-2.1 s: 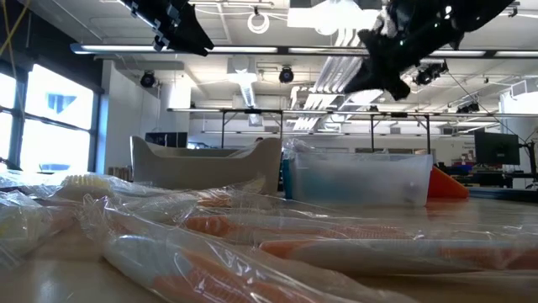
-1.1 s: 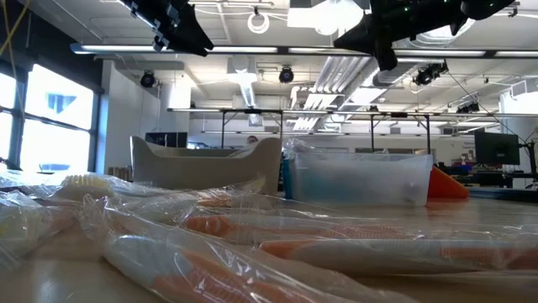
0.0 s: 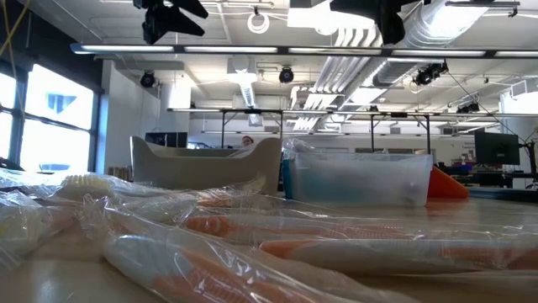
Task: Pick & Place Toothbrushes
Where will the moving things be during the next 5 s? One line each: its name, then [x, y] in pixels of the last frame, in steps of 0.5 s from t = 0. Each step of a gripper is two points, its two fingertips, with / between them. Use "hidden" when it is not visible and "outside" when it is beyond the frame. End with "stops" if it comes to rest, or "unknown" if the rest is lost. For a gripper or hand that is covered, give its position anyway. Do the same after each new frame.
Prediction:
wrapped green toothbrush: hidden hidden hidden hidden hidden hidden hidden hidden hidden [42, 172] [70, 111]
robot's left gripper: [204, 33]/[208, 17] outside [80, 26]/[85, 15] [48, 51]/[52, 45] [4, 107]/[1, 104] outside outside outside outside outside [12, 124]/[12, 123]
robot's right gripper: [331, 6]/[331, 6] [330, 6]/[330, 7] [330, 17]/[330, 17] [330, 22]/[330, 22] stops

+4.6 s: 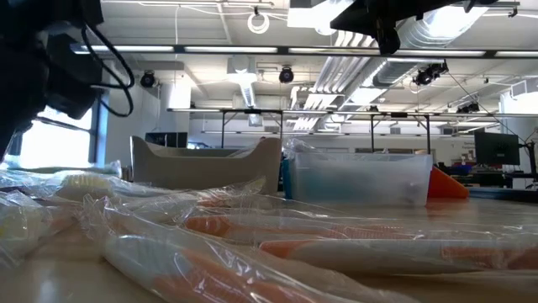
wrapped green toothbrush: [42, 172] [77, 96] [112, 20] hidden [211, 3] [235, 7] [261, 12] [264, 11] stops
robot's left gripper: outside [37, 108]/[37, 107] [136, 23]/[136, 22] outside outside [256, 5]/[256, 4] [267, 15]/[267, 13] stops
robot's right gripper: [330, 24]/[331, 24] [330, 24]/[331, 24] [330, 24]/[330, 24] [330, 23]/[330, 23] [328, 7]/[328, 7] [314, 1]/[314, 1] outside outside/[289, 9] outside/[273, 9] outside outside

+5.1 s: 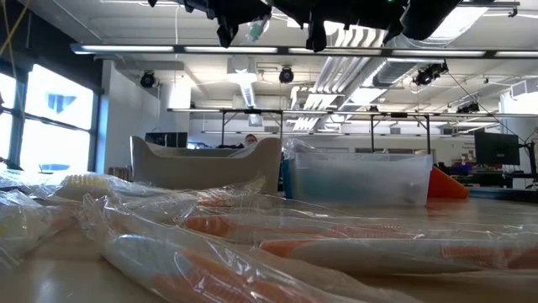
wrapped green toothbrush: [266, 11] [266, 11] [267, 12] [284, 20] [315, 52] [334, 80] [327, 96] [325, 120] [329, 139] [330, 148] [330, 153]
robot's left gripper: [270, 16]/[270, 15] [270, 21]/[271, 11] [269, 23]/[270, 5] [242, 17]/outside [220, 15]/outside [219, 13]/outside [219, 13]/outside [215, 20]/[217, 3] stops
robot's right gripper: outside outside outside [278, 6]/[278, 8] [312, 40]/[312, 41] [330, 79]/[330, 79] [322, 99]/[322, 99] [317, 117]/[317, 117] [328, 140]/[327, 140] [328, 148]/[327, 148] [329, 157]/[326, 155]

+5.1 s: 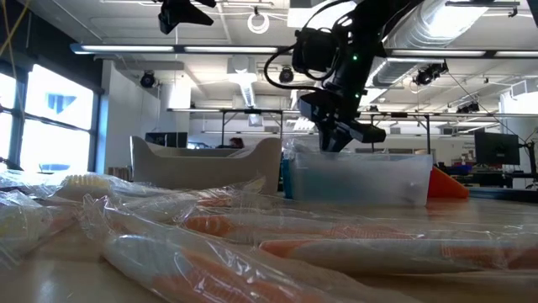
robot's left gripper: [213, 22]/[216, 6] [213, 23]/[215, 6] [213, 23]/[215, 6] [212, 23]/[215, 7] [210, 26]/[213, 10] [211, 25]/[213, 9] [214, 20]/[216, 3] [207, 7]/outside outside [179, 13]/outside outside
robot's right gripper: [330, 157]/[326, 154] [333, 154]/[328, 150] [327, 121]/[324, 117] [319, 73]/[318, 71] [303, 19]/[304, 23] outside/[294, 0] outside/[294, 1] outside outside outside outside

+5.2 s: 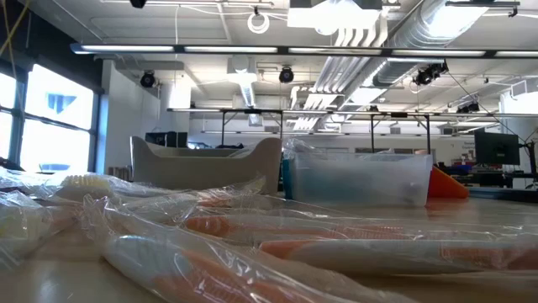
robot's left gripper: outside outside outside [117, 29]/[114, 20] [98, 57]/[94, 52] [106, 55]/[103, 49] [92, 87]/[81, 80] [74, 136]/[61, 131] [78, 165]/[62, 163] [67, 192]/[51, 194] [66, 200]/[50, 203]

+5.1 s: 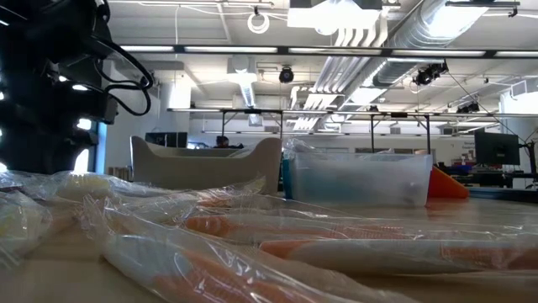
wrapped blue toothbrush: hidden hidden [84, 161] [130, 86] [158, 34] [172, 1] [214, 32] [228, 75] [235, 102] [238, 115] [240, 123]
robot's left gripper: [66, 200]/[50, 203] [53, 203]/[47, 203] [43, 184]/[43, 184] [97, 104]/[97, 104] [174, 11]/[174, 11] outside [204, 39]/[204, 39] [214, 94]/[214, 94] [222, 102]/[222, 102] [224, 129]/[224, 129] [223, 135]/[223, 135]

